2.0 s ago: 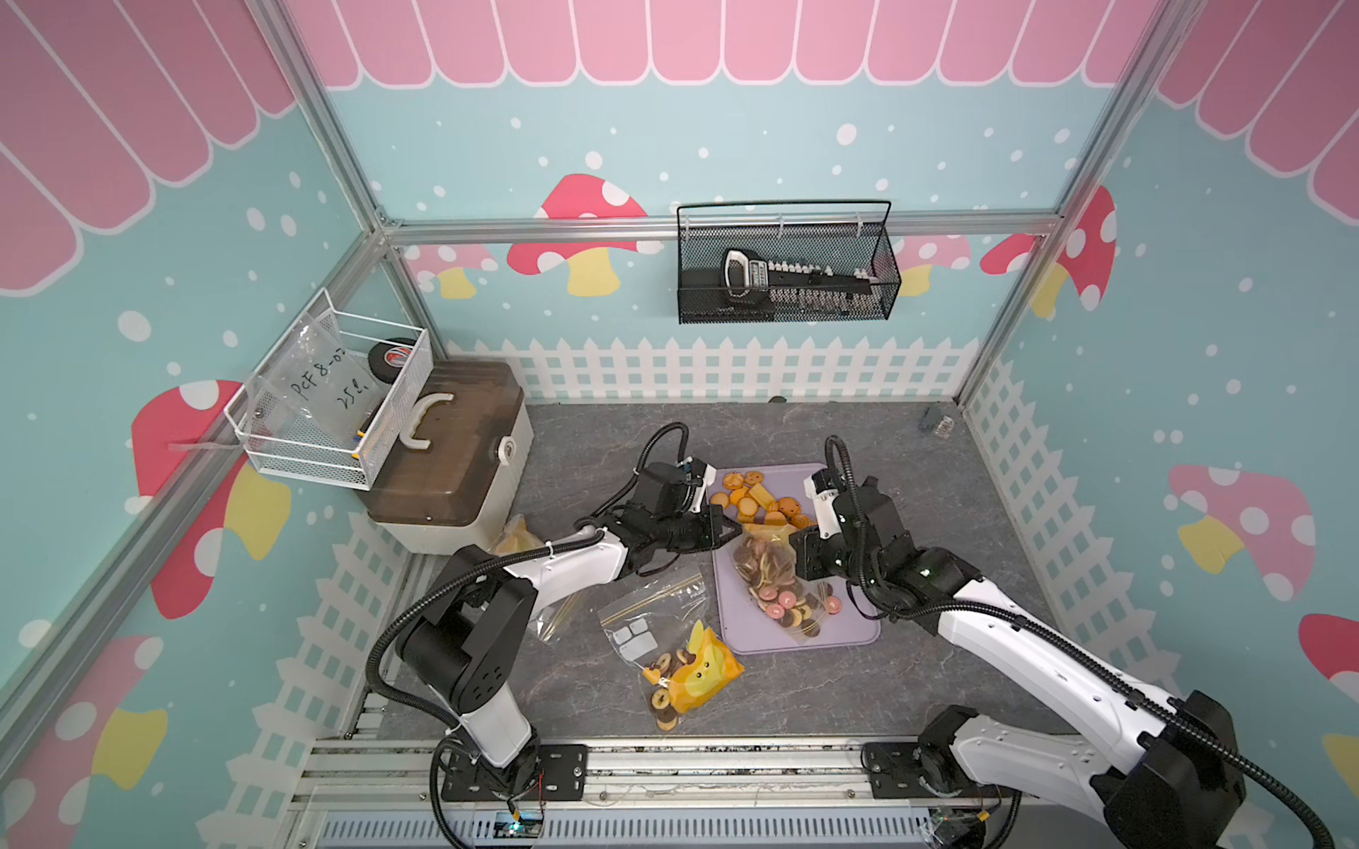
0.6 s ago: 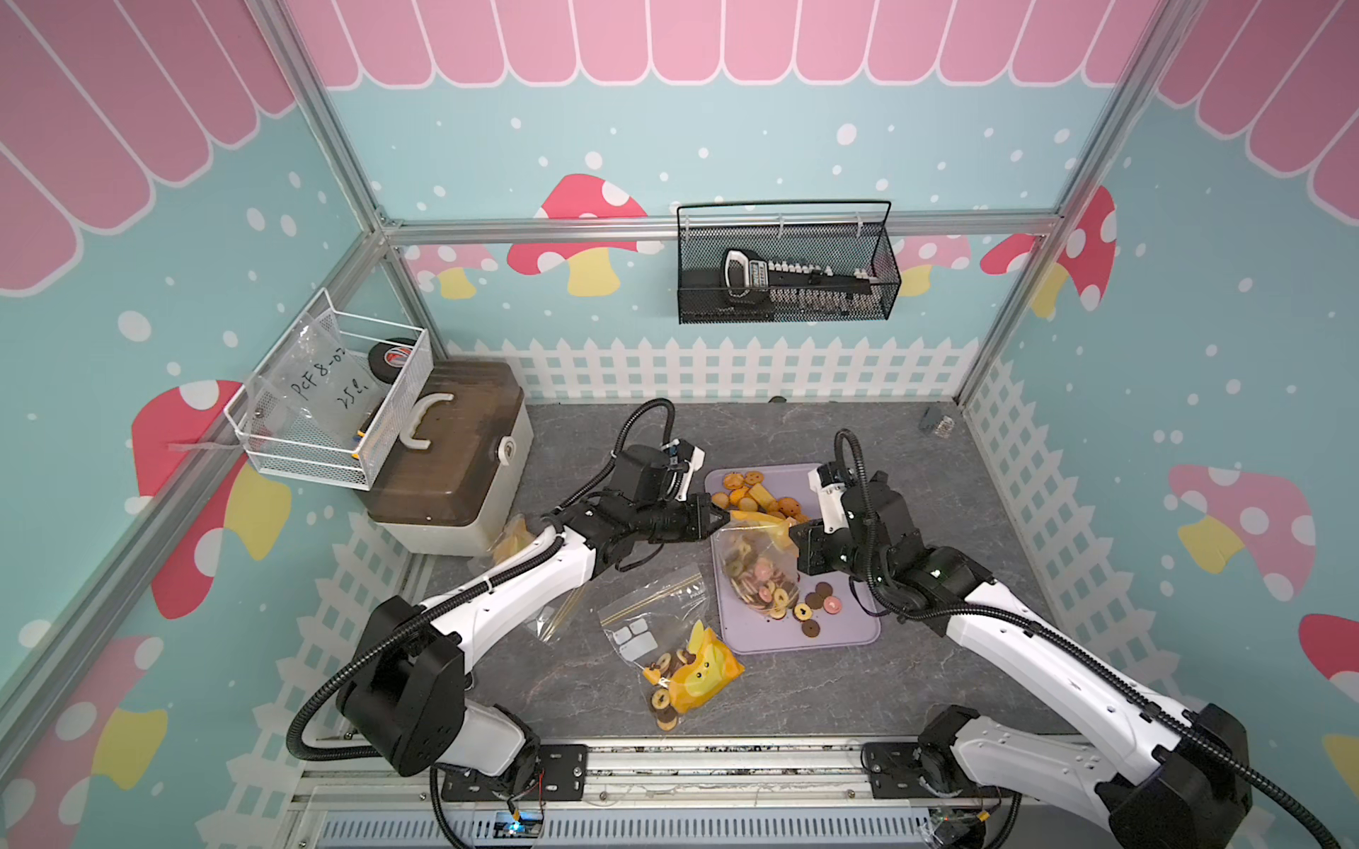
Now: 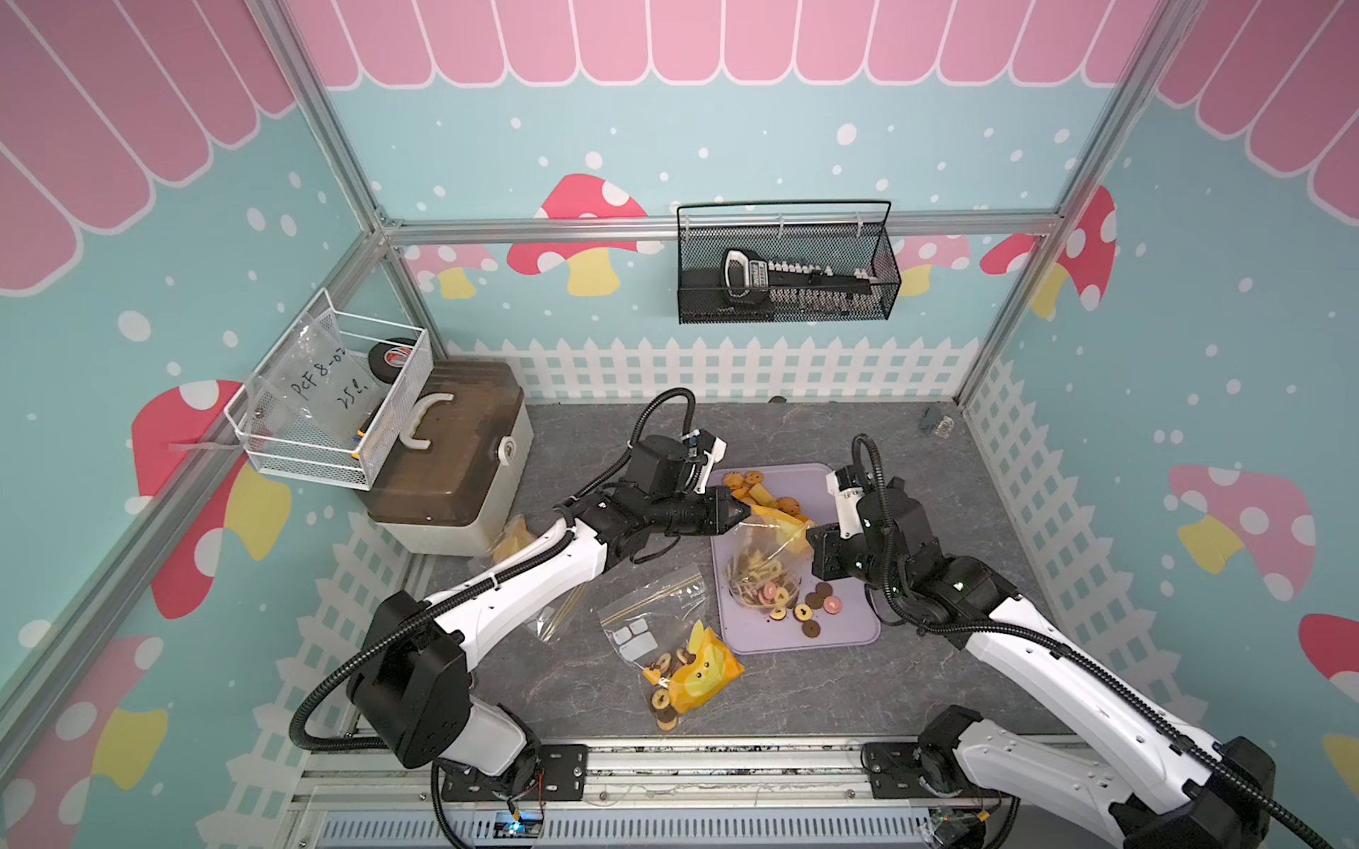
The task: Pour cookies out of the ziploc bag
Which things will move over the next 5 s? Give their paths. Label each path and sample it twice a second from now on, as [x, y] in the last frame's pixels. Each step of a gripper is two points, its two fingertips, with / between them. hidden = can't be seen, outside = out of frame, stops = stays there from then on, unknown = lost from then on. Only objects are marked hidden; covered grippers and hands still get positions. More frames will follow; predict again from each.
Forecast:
clear ziploc bag with yellow print: [767, 552] [775, 550] [779, 552] [779, 544] [771, 516] [669, 482] [644, 515] [620, 558] [614, 560] [615, 552] [617, 548]
robot's left gripper: [749, 512]/[749, 512] [769, 513]/[769, 513] [783, 513]/[784, 513] [785, 508]/[786, 508] [759, 477]/[759, 476] [642, 448]/[642, 448] [604, 460]/[605, 460] [568, 555]/[598, 529] [534, 587]/[572, 555] [541, 611]/[584, 579] [561, 595]/[610, 573]
robot's right gripper: [808, 533]/[810, 533] [822, 536]/[825, 536] [833, 537]/[835, 537] [820, 530]/[845, 527] [808, 528]/[860, 521] [802, 523]/[853, 516] [795, 523]/[845, 516] [771, 525]/[818, 518] [725, 546]/[766, 536] [707, 565]/[744, 550] [686, 593]/[714, 579]

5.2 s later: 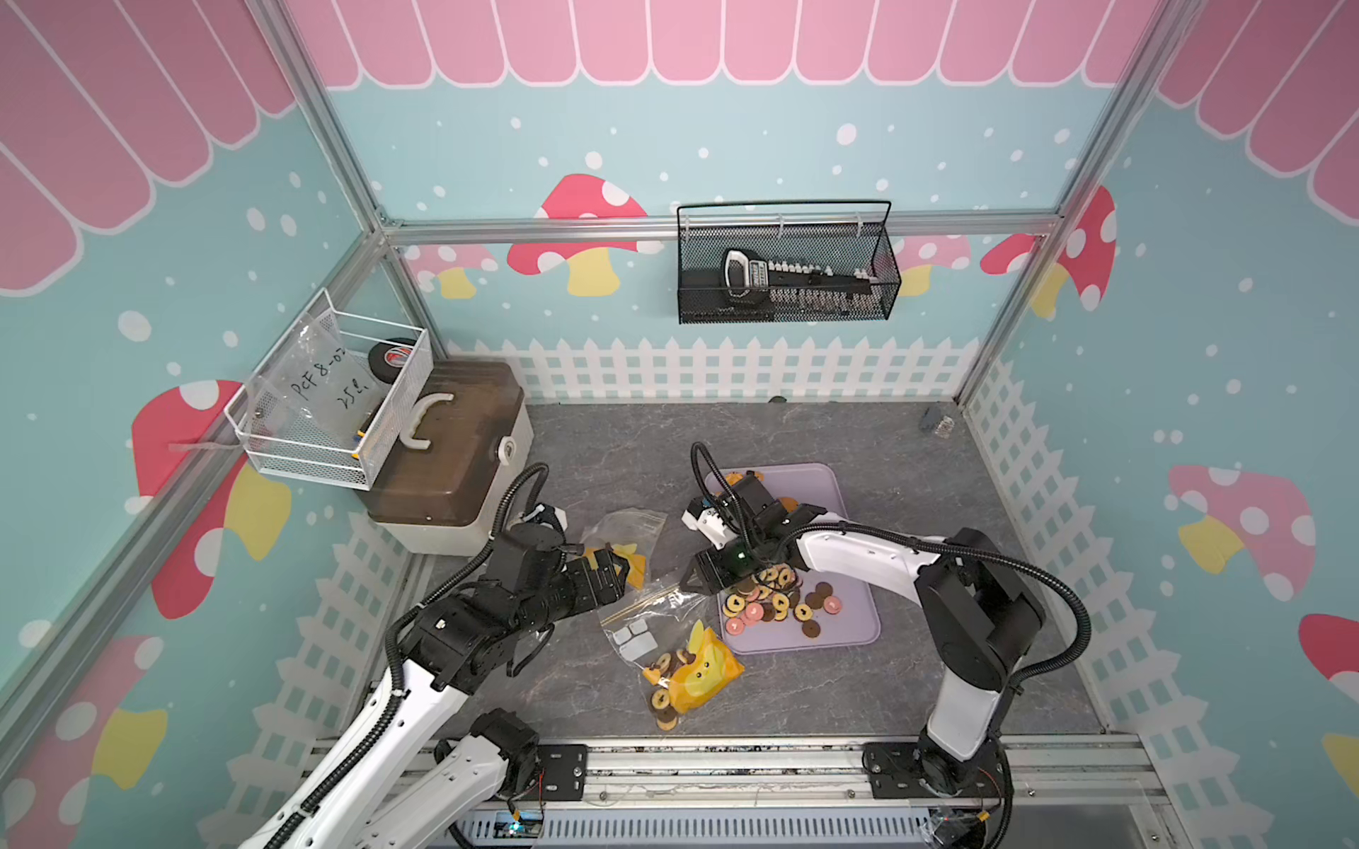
ziploc bag with yellow chick print and cookies: [673, 643] [669, 643] [655, 634] stops
robot's left gripper: [574, 581]/[626, 565] [596, 562]/[646, 547] [587, 553]/[636, 536] [585, 569]/[632, 549] [582, 572]/[619, 549] [575, 576]/[604, 558] [581, 594]/[610, 578] stops
robot's right gripper: [682, 587]/[702, 578] [676, 586]/[678, 586] [654, 565]/[656, 564] [671, 574]/[698, 556] [671, 591]/[696, 572] [660, 573]/[701, 557] [655, 573]/[702, 567] [632, 563]/[681, 558] [626, 577]/[675, 568] [625, 575]/[673, 564] [619, 565]/[667, 552]

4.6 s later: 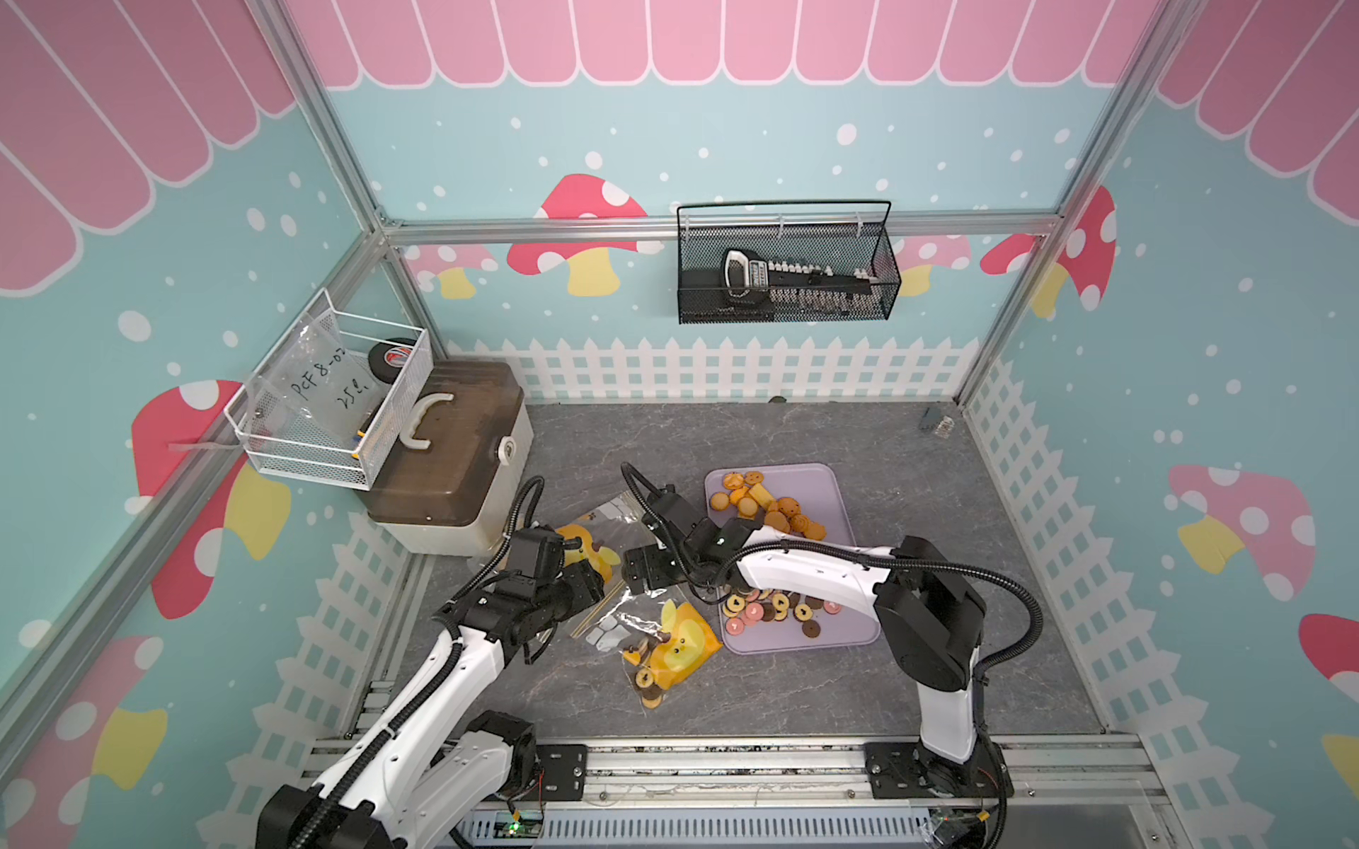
ziploc bag with yellow chick print and cookies: [650, 628] [650, 628] [650, 628] [646, 632] [643, 633] [645, 632] [664, 630] [691, 621] [700, 607] stops
robot's left gripper: [568, 597]/[601, 580] [575, 600]/[607, 583] [575, 600]/[607, 583] [553, 590]/[587, 566] [548, 579]/[582, 554] [548, 579]/[581, 554] [549, 578]/[586, 551] [606, 584]/[644, 564] [640, 580]/[675, 575] [646, 578]/[679, 585] [672, 584]/[700, 595]
robot's right gripper: [624, 573]/[673, 561] [617, 563]/[665, 550] [630, 580]/[676, 562] [630, 654]/[661, 619] [610, 653]/[634, 625] [624, 640]/[626, 638] [648, 626]/[650, 624] [703, 609]/[704, 608] [711, 598]/[713, 597] stops

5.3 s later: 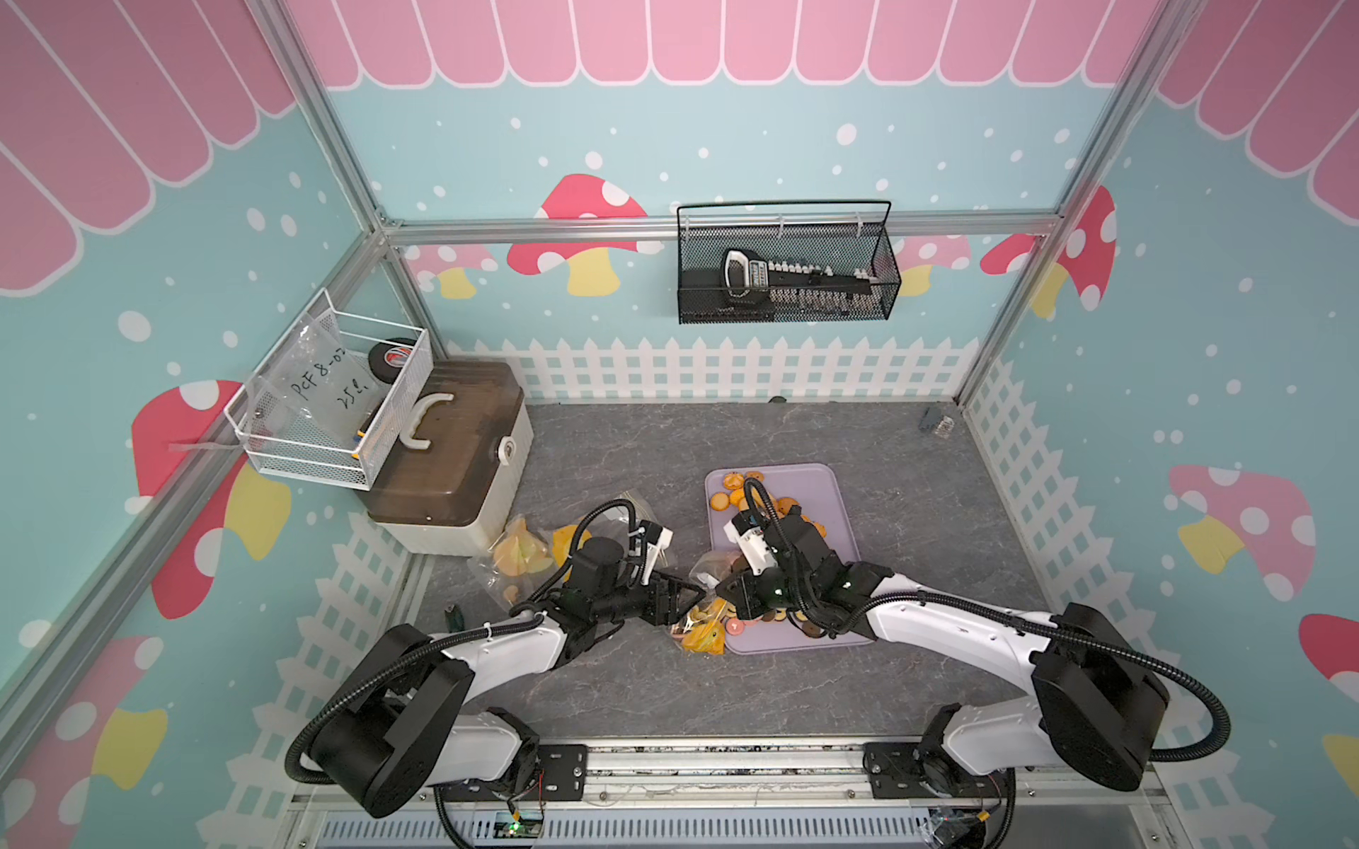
robot's left gripper: [683, 584]/[705, 593] [697, 580]/[703, 583] [685, 570]/[704, 581] [686, 567]/[709, 582] [702, 568]/[715, 581] [711, 570]/[711, 571] [696, 564]/[696, 564] stops
robot's right gripper: [717, 590]/[719, 589] [718, 589]/[719, 589] [720, 589]/[721, 588] [722, 589]/[723, 588] [723, 589]/[724, 589] [725, 586]/[726, 586] [736, 586]/[737, 586] [718, 587]/[736, 583] [707, 573]/[723, 571] [706, 570]/[718, 570] [699, 566]/[702, 566]

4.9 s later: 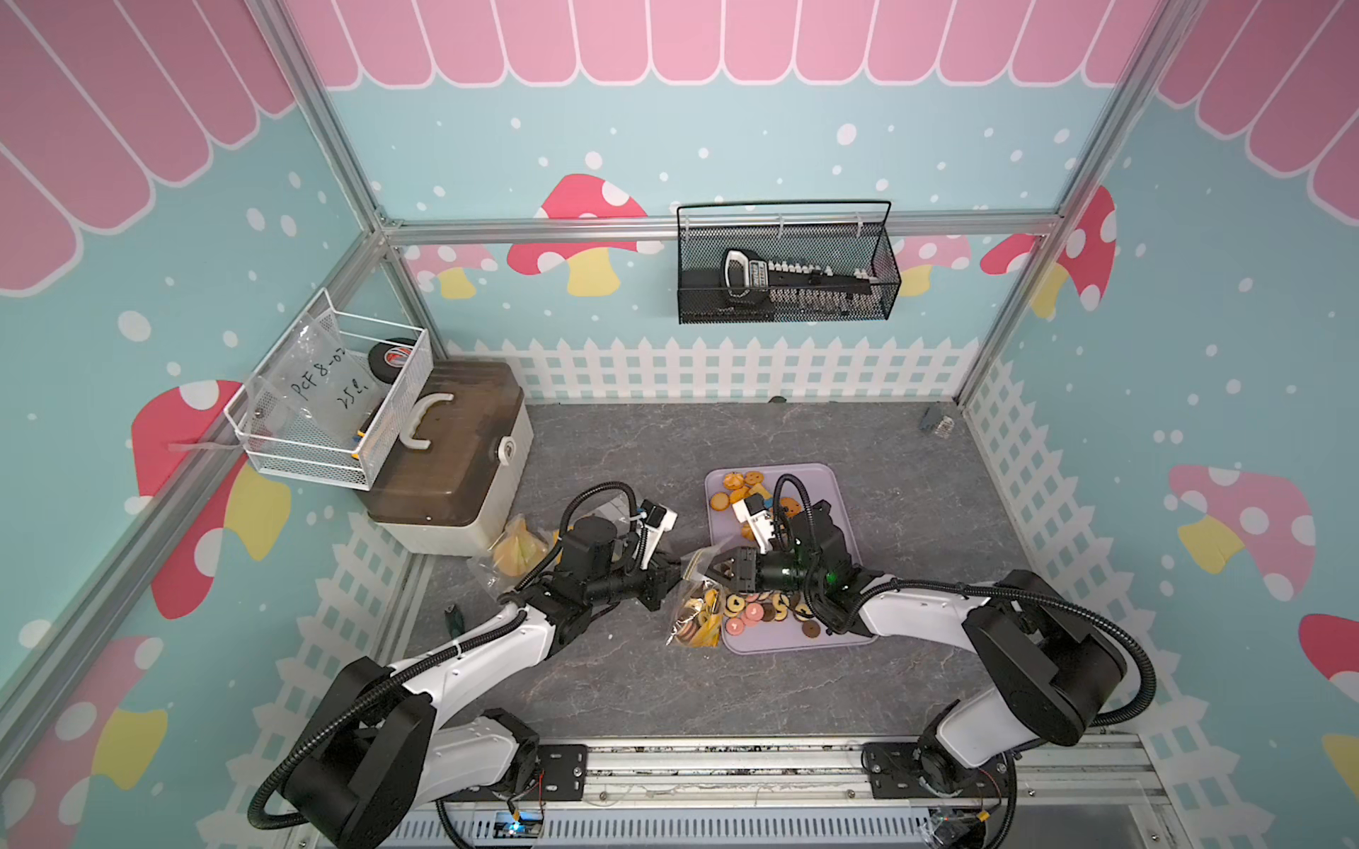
robot's right gripper: [699, 566]/[704, 567] [702, 566]/[702, 566] [717, 568]/[717, 568] [731, 582]/[734, 582] [709, 568]/[718, 569] [696, 569]/[698, 569] [705, 570]/[706, 570] [720, 574]/[721, 574] [730, 585]/[741, 583] [720, 572]/[740, 561] [710, 565]/[727, 548]

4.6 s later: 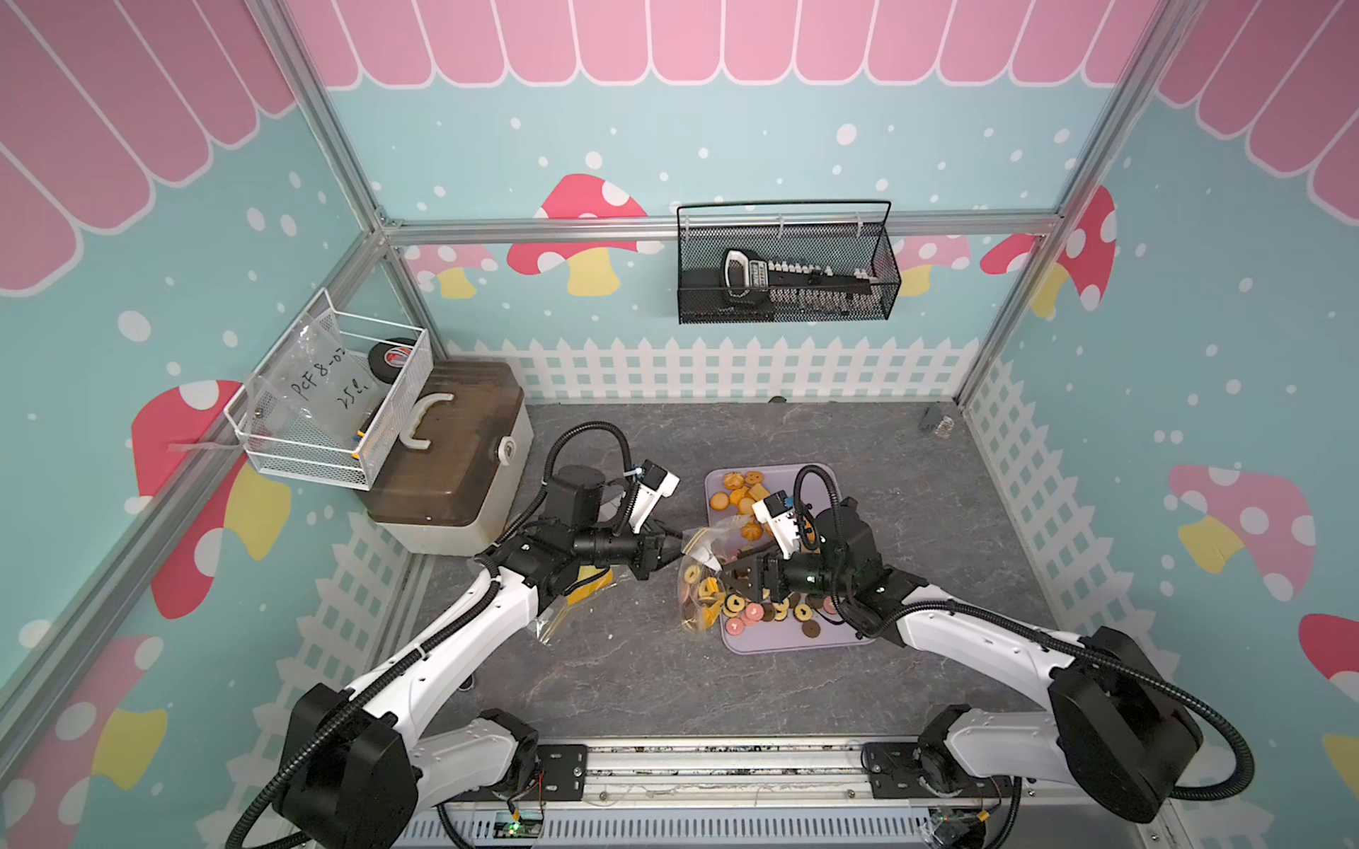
ziploc bag with yellow chick print and cookies: [703, 579] [696, 576] [690, 573] [699, 573] [688, 573] [676, 572] [671, 571] [669, 575] [669, 579] [661, 581] [656, 579]
robot's left gripper: [698, 543]/[698, 543] [701, 542]/[702, 542] [703, 538]/[703, 539] [702, 540]/[702, 540] [677, 539]/[678, 539] [672, 544]/[673, 544] [667, 541]/[667, 541] [663, 552]/[663, 552] stops
robot's right gripper: [717, 571]/[737, 559] [709, 564]/[726, 548] [703, 559]/[712, 552] [708, 552]/[709, 551] [720, 557]/[721, 556] [727, 563]/[728, 563] [726, 569]/[733, 566] [688, 551]/[705, 543] [672, 564]/[688, 555] [662, 559]/[663, 559] [672, 556]/[673, 556]

